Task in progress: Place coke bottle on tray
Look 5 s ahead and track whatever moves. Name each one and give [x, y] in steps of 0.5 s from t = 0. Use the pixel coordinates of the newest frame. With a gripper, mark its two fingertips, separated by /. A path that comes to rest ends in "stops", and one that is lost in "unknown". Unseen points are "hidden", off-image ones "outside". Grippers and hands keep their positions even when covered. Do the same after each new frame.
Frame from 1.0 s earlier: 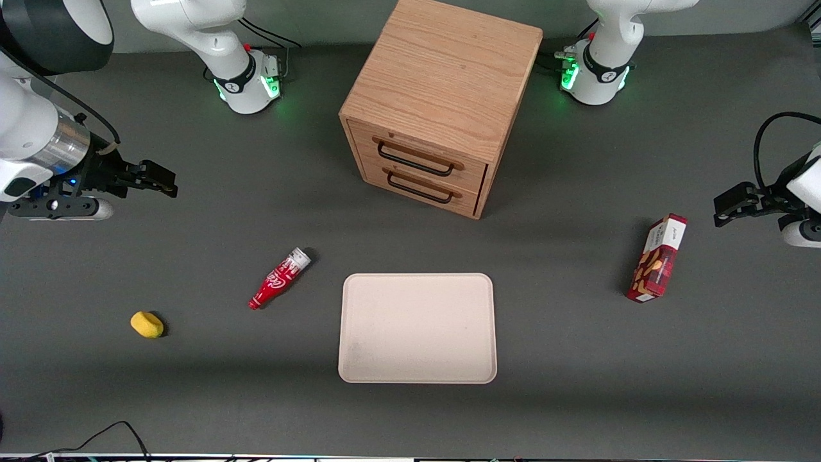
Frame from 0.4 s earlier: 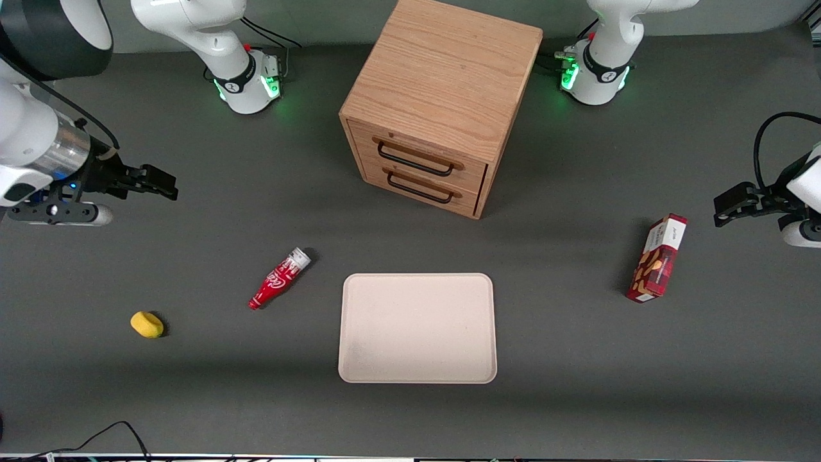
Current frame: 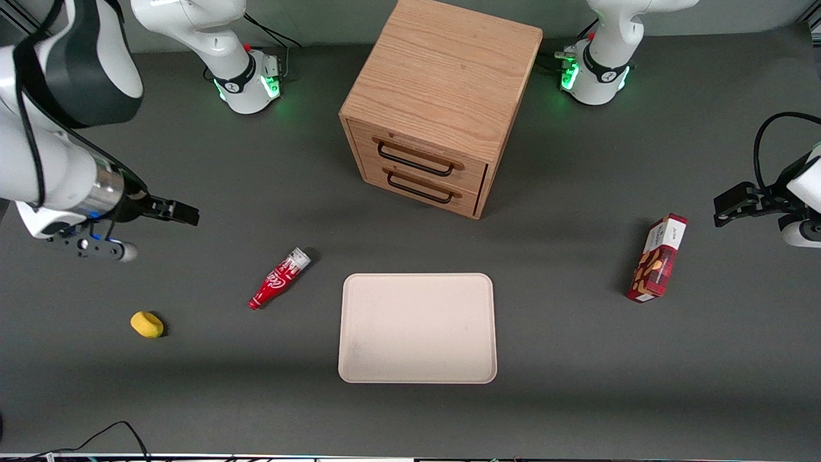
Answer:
red coke bottle: [281, 277] [281, 277] [281, 277] [281, 277] [281, 277] [281, 277] [281, 280] [269, 276] [238, 268] [223, 267] [255, 290]
gripper: [153, 213]/[197, 221] [202, 246]/[239, 263] [236, 265]/[265, 287] [263, 265]/[286, 287] [271, 268]/[293, 289] [274, 267]/[296, 288] [279, 272]/[292, 284] [270, 270]/[284, 282] [222, 252]/[238, 267] [203, 242]/[221, 258] [256, 281]/[277, 294]

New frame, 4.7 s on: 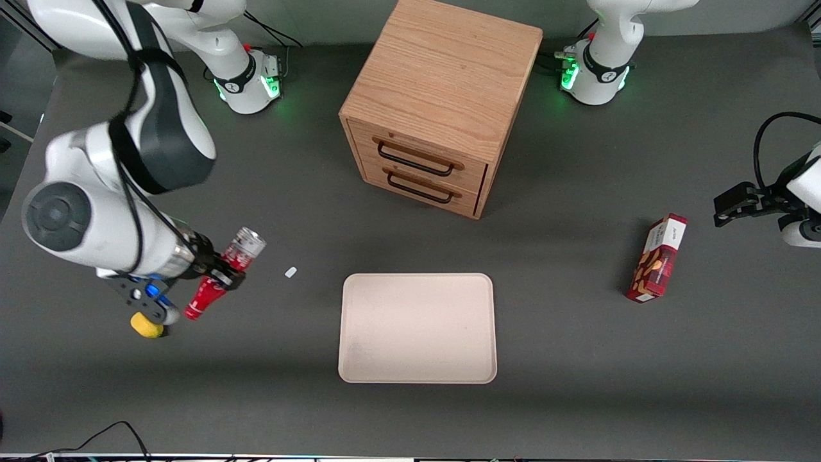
red coke bottle: [227, 273] [279, 304] [332, 321] [348, 323] [359, 325] stops
gripper: [222, 260]/[241, 276] [273, 295]/[296, 302] [324, 315]/[346, 316] [342, 319]/[363, 318] [349, 320]/[369, 319] [342, 323]/[370, 321] [338, 324]/[373, 321] [334, 321]/[370, 318] [282, 278]/[325, 278] [234, 226]/[279, 228] [154, 188]/[197, 187]

